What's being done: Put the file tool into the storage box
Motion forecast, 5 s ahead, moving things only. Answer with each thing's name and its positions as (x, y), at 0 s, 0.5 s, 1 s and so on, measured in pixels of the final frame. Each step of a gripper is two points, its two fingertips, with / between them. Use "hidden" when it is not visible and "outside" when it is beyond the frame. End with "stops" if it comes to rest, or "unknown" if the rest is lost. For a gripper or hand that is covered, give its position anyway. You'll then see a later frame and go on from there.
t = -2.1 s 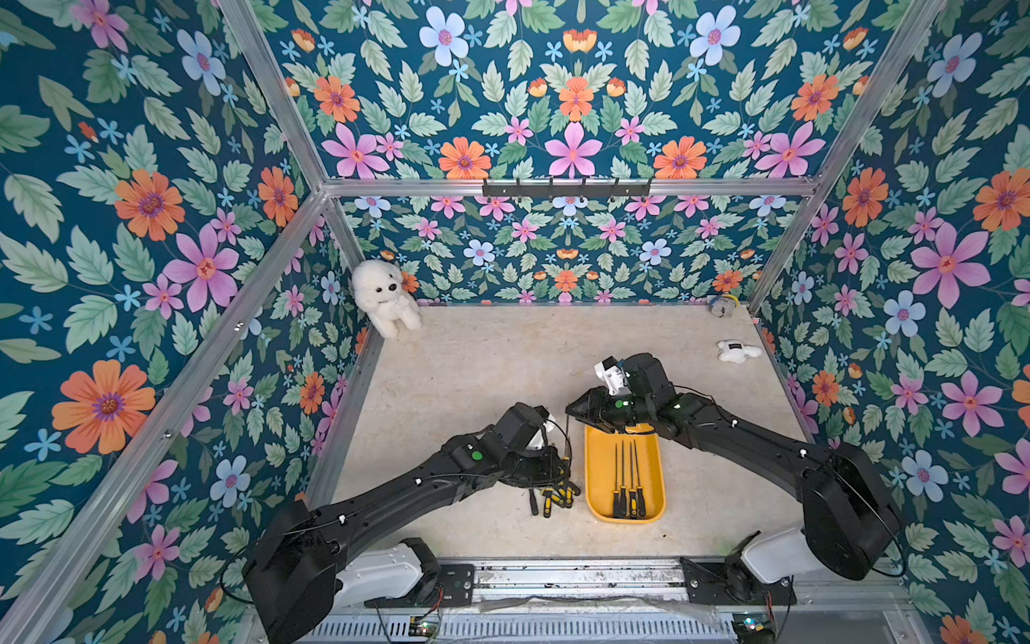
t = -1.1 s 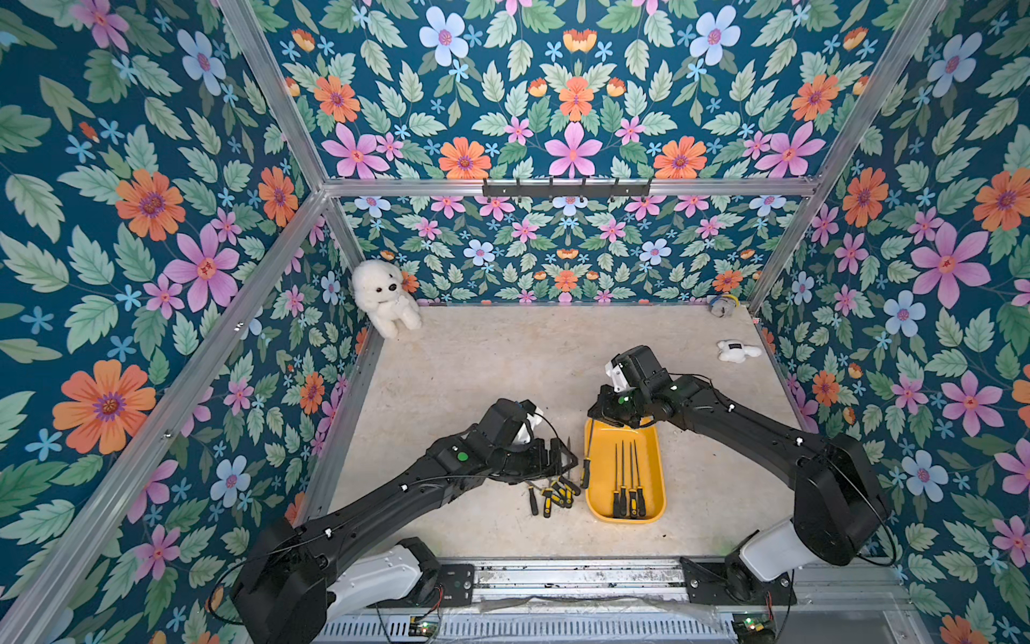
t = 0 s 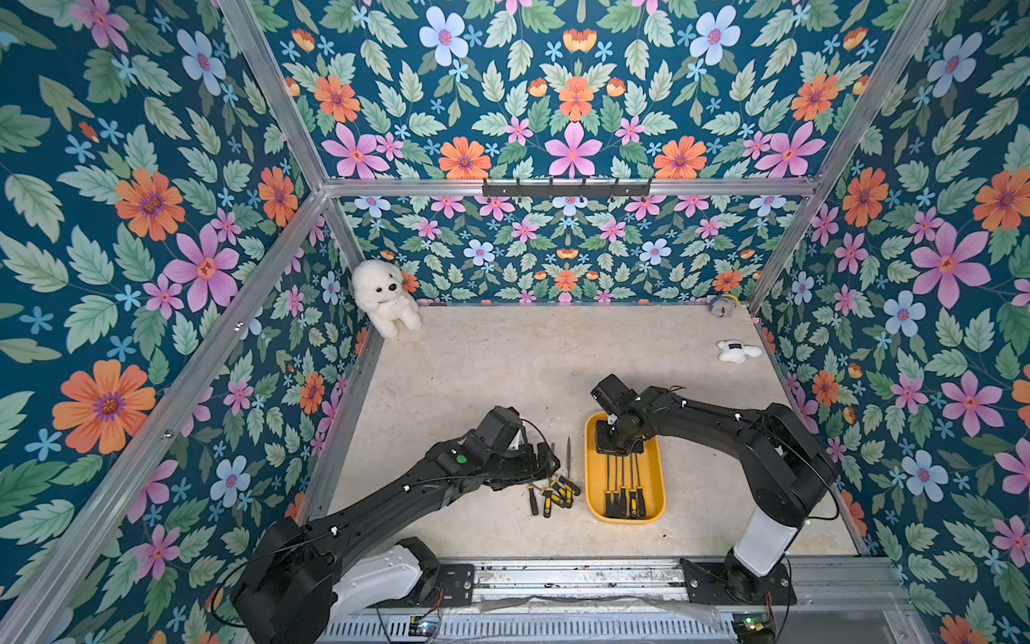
file with black and yellow handle: (531, 483) (531, 483) (531, 483) (530, 483) (534, 469) (551, 447) (577, 447) (578, 449) (586, 450) (611, 460) (606, 473)
left gripper: (560, 467)/(549, 448) (551, 475)/(544, 456) (534, 498)/(544, 482) (527, 503)/(539, 495) (533, 493)/(538, 487) (553, 475)/(555, 468) (580, 468)/(580, 461) (583, 470)/(581, 462) (583, 466)/(576, 452) (559, 454)/(548, 438) (556, 456)/(545, 440)
right gripper: (603, 449)/(612, 451) (602, 443)/(620, 447) (608, 439)/(627, 442) (610, 438)/(629, 441) (600, 424)/(616, 430) (584, 402)/(594, 413) (573, 405)/(579, 414) (574, 407)/(579, 413) (584, 409)/(589, 414) (612, 427)/(618, 430) (604, 443)/(611, 444)

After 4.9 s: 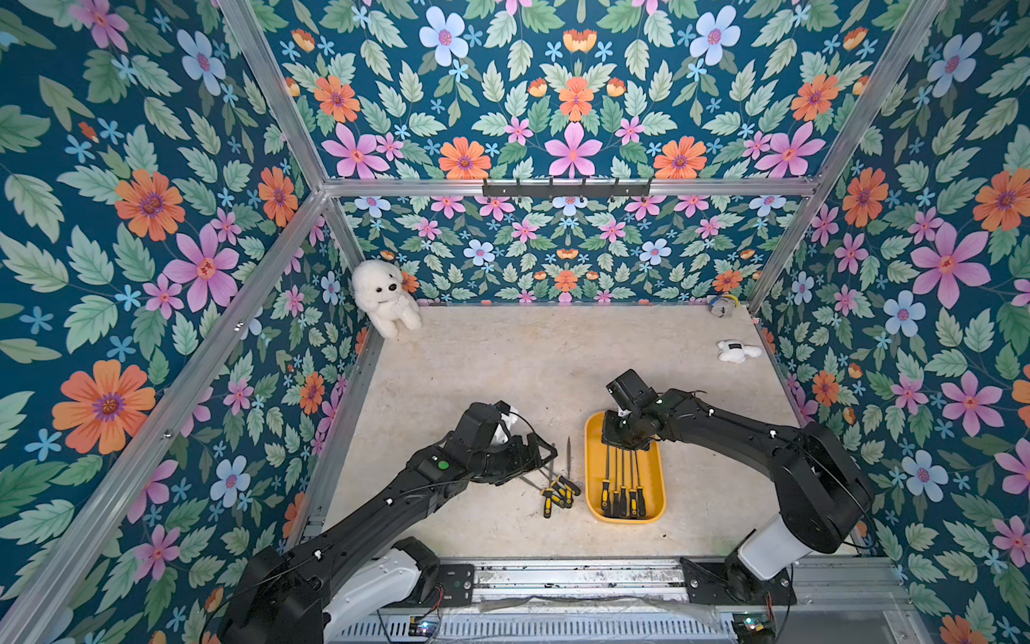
file with black and yellow handle: (549, 481) (549, 481) (549, 481) (549, 481) (549, 481) (545, 484) (532, 479) (517, 457) (551, 432) (562, 438) (568, 448)
file with black and yellow handle: (554, 472) (554, 472) (554, 472) (554, 472) (554, 472) (554, 472) (557, 470) (564, 460) (576, 454) stops
left gripper: (557, 456)/(546, 440) (553, 459)/(542, 443) (549, 460)/(538, 444) (545, 476)/(543, 460) (539, 502)/(560, 489) (539, 507)/(553, 501) (528, 502)/(539, 497) (516, 481)/(522, 475) (556, 457)/(556, 451) (566, 460)/(566, 454) (573, 464)/(573, 456)
right gripper: (605, 441)/(612, 443) (600, 448)/(608, 450) (596, 450)/(610, 453) (601, 437)/(618, 442) (610, 434)/(626, 441) (612, 433)/(628, 441) (606, 428)/(621, 437) (597, 418)/(609, 429) (566, 407)/(576, 418) (560, 398)/(568, 409) (565, 401)/(570, 406)

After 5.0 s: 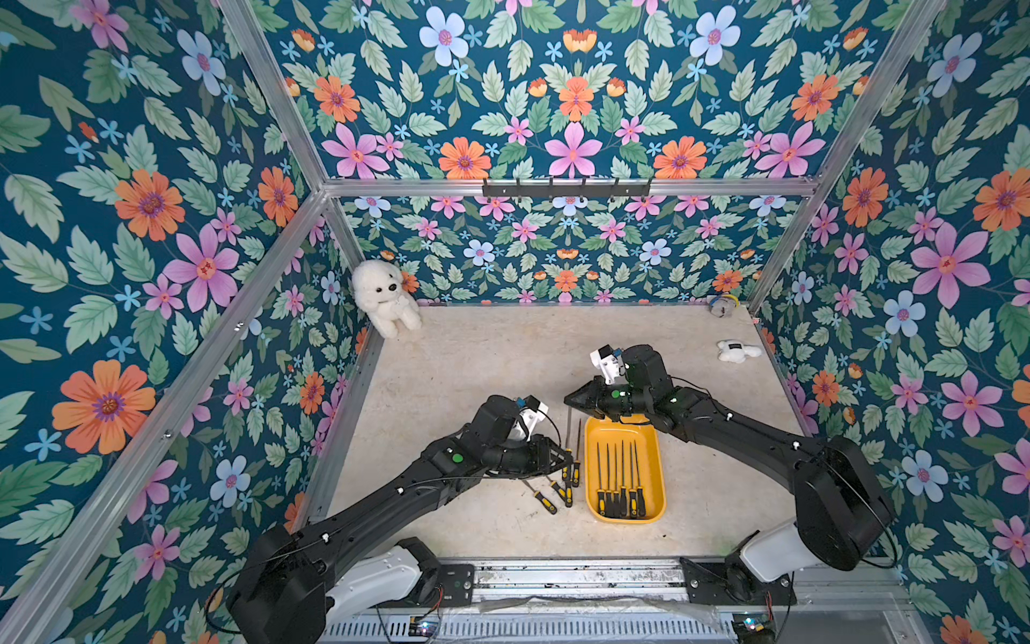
file with black and yellow handle: (568, 448) (618, 456) (641, 475) (650, 484) stops
file with black and yellow handle: (568, 473) (568, 473) (568, 473) (568, 473) (568, 473) (568, 473) (568, 473) (567, 473) (572, 462) (576, 454) (576, 454)
left gripper: (573, 464)/(573, 456) (578, 452)/(566, 440) (575, 456)/(564, 442) (573, 457)/(562, 444) (571, 460)/(561, 447) (566, 476)/(578, 463) (560, 485)/(582, 477) (567, 485)/(580, 479) (576, 483)/(583, 477) (584, 481)/(588, 475) (589, 475)/(588, 467)
right gripper: (565, 401)/(570, 406) (616, 419)/(623, 422) (637, 440)/(643, 442) (644, 452)/(650, 454) (639, 455)/(654, 458) (638, 441)/(655, 446) (640, 441)/(658, 446) (638, 440)/(656, 445) (609, 422)/(623, 431) (588, 414)/(597, 423) (591, 418)/(598, 423)

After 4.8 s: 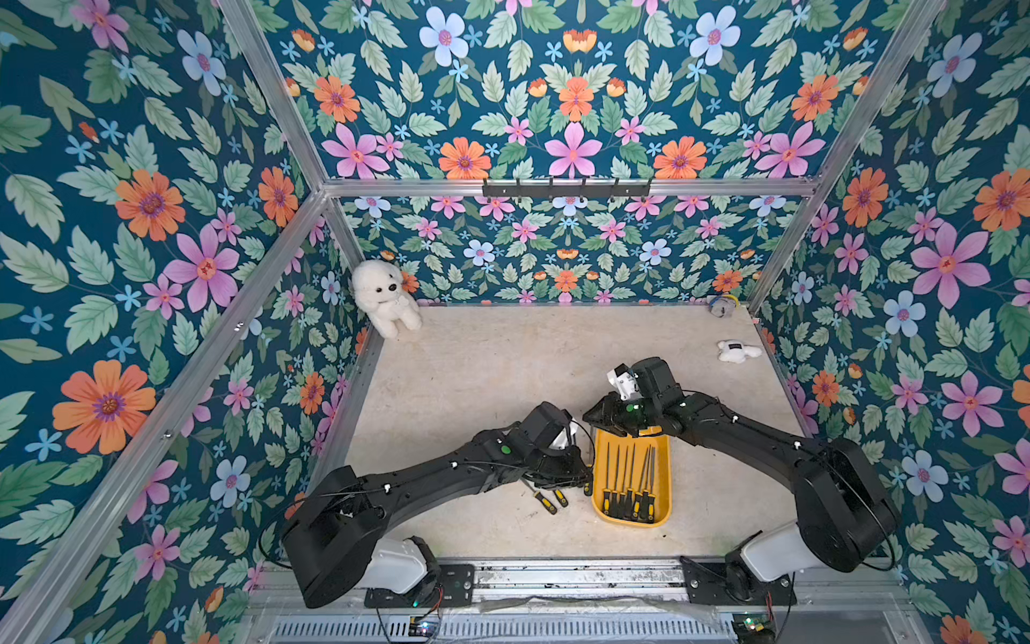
file with black and yellow handle: (589, 460) (600, 455) (609, 461) (612, 477) stops
left gripper: (587, 481)/(591, 475) (590, 468)/(586, 457) (586, 460)/(576, 446) (574, 461)/(563, 446) (568, 463)/(557, 447) (568, 459)/(561, 444) (560, 474)/(577, 461) (561, 476)/(582, 467) (565, 473)/(587, 467) (570, 472)/(584, 468) (568, 473)/(579, 469)
right gripper: (584, 419)/(592, 425) (598, 417)/(605, 421) (608, 426)/(614, 429) (610, 446)/(617, 448) (609, 450)/(618, 452) (606, 444)/(622, 451) (616, 433)/(630, 443) (632, 445)/(645, 455) stops

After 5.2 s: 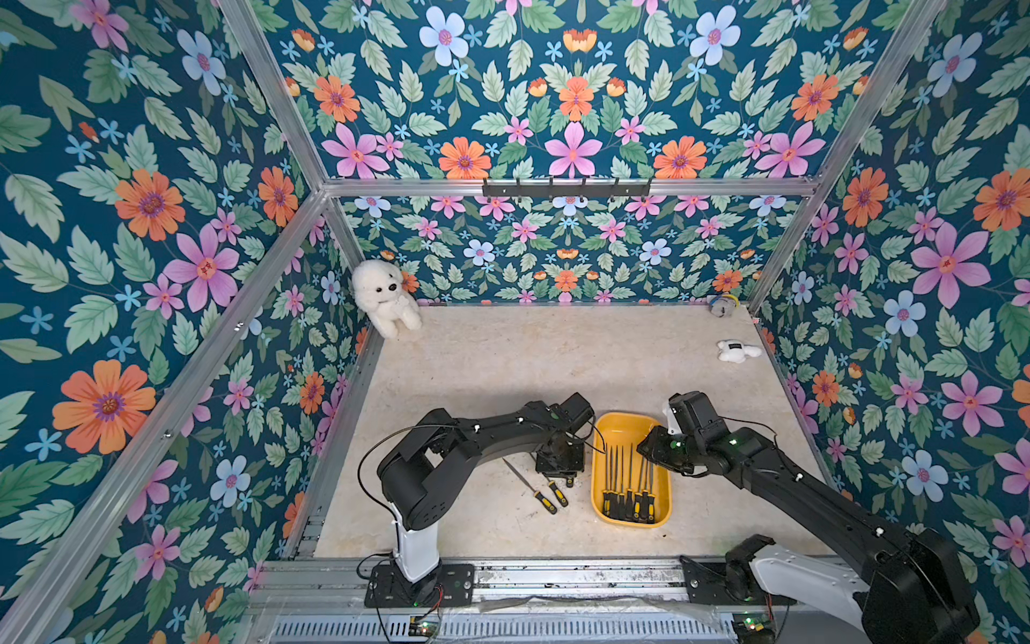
file with black and yellow handle: (571, 454) (558, 444) (573, 444) (577, 446) (606, 458) (625, 476) (622, 484) stops
left gripper: (566, 473)/(576, 470) (554, 469)/(562, 465) (571, 469)/(576, 462) (574, 470)/(579, 463) (573, 458)/(570, 446) (562, 455)/(553, 438) (553, 465)/(543, 447) (539, 483)/(545, 467) (529, 503)/(552, 489) (537, 505)/(555, 496) (544, 505)/(555, 499)
right gripper: (637, 448)/(650, 459) (615, 422)/(626, 435) (581, 417)/(591, 427) (577, 415)/(585, 421) (605, 429)/(611, 433) (625, 449)/(632, 452) (622, 456)/(633, 459) (620, 455)/(636, 459) (623, 447)/(640, 453) stops

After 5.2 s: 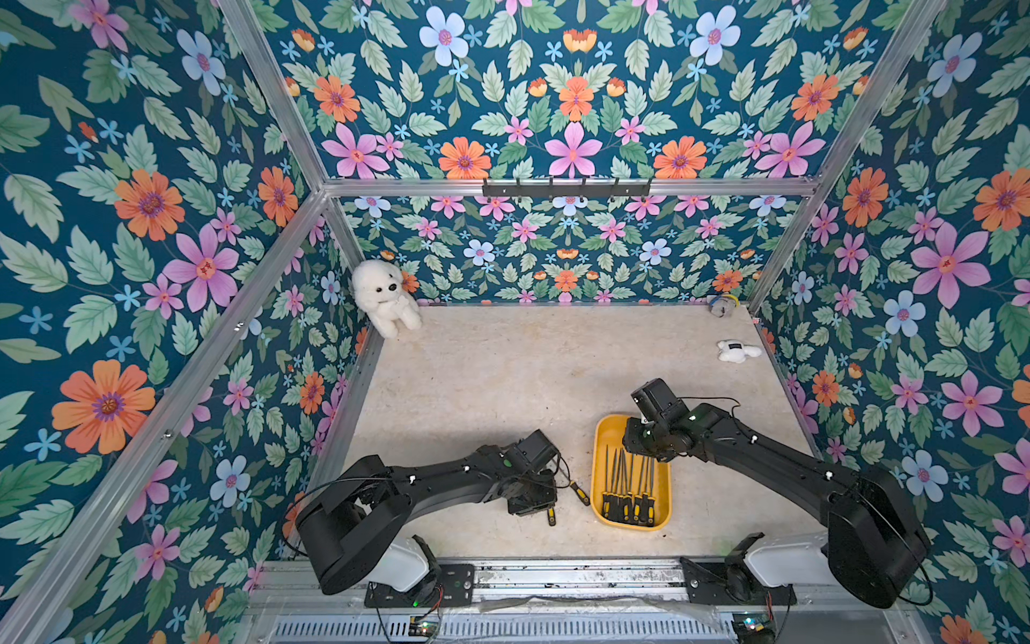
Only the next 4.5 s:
file with black and yellow handle: (546, 491) (539, 488) (526, 486) (523, 473) (562, 465) (569, 466) (612, 460) (640, 480) (636, 485) (633, 486)
left gripper: (544, 506)/(554, 501) (536, 502)/(547, 499) (521, 502)/(533, 499) (518, 492)/(530, 489) (560, 486)/(564, 480) (567, 483)/(569, 476) (573, 463)/(565, 450) (558, 474)/(571, 459) (557, 477)/(573, 463) (557, 484)/(578, 469)
right gripper: (623, 446)/(641, 452) (612, 435)/(626, 446) (576, 420)/(589, 430) (572, 419)/(583, 428) (562, 419)/(573, 428) (565, 423)/(571, 429) (614, 419)/(620, 422) (642, 448)/(648, 451) stops

